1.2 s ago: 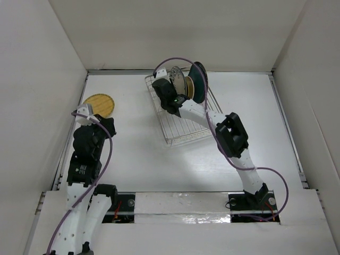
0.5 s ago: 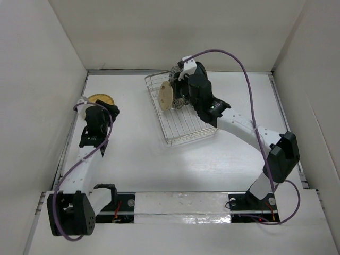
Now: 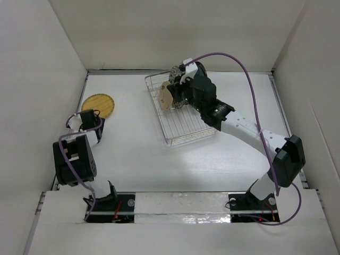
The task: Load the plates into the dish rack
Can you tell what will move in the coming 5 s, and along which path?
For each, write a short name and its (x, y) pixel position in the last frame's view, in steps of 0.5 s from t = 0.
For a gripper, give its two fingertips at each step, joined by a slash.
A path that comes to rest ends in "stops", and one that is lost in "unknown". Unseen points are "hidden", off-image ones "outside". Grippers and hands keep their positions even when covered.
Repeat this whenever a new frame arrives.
yellow woven bamboo plate: (98, 106) (98, 106) (100, 104) (103, 102) (110, 99) (123, 97) (137, 106) (138, 107) (155, 86) (164, 80) (162, 90)
robot's left gripper: (97, 130)/(100, 120) (95, 121)/(96, 113) (96, 118)/(96, 115) (95, 115)/(95, 113) (100, 109)/(100, 107) (110, 107)/(111, 106) (118, 113)/(119, 112) (117, 114)/(120, 113) (116, 118)/(130, 117) (112, 121)/(128, 120) (111, 122)/(128, 121)
robot's right gripper: (167, 85)/(167, 85) (166, 86)/(166, 86) (166, 86)/(166, 86) (165, 87)/(166, 86) (149, 98)/(158, 93) (144, 101)/(155, 94) (145, 101)/(155, 95) (152, 95)/(152, 95) (168, 77)/(168, 77) (176, 66)/(176, 66) (170, 77)/(170, 77)

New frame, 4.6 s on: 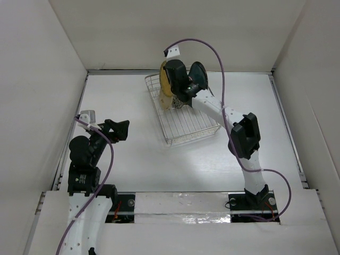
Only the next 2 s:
yellow woven bamboo plate: (166, 79) (161, 92) stops
robot's right gripper: (176, 70)/(176, 70) (167, 81)/(167, 81) (160, 94)/(173, 89) (169, 95)/(186, 91) unknown

